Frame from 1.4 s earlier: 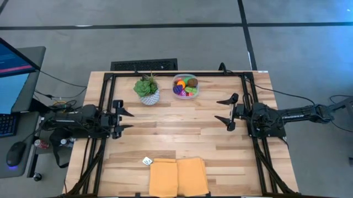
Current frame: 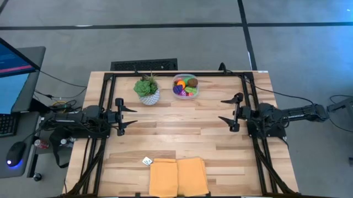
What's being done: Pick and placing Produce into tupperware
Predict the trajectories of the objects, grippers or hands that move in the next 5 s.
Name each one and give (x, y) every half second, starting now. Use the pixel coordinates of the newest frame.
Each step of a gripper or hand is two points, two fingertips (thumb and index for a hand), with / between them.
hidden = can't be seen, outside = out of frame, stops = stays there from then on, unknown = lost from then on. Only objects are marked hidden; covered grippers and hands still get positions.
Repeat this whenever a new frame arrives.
robot's right gripper: (219, 117)/(221, 101) (225, 114)/(228, 98) (221, 118)/(223, 102) (220, 119)/(221, 104) (221, 125)/(220, 110) (225, 129)/(222, 114) (222, 123)/(221, 108) (222, 127)/(220, 112) stops

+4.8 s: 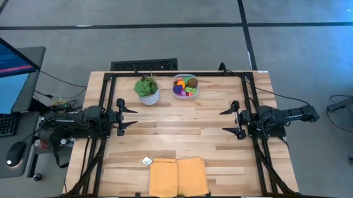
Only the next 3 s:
human hand: outside outside outside outside outside (3, 153)/(12, 151) (13, 145)/(23, 146)

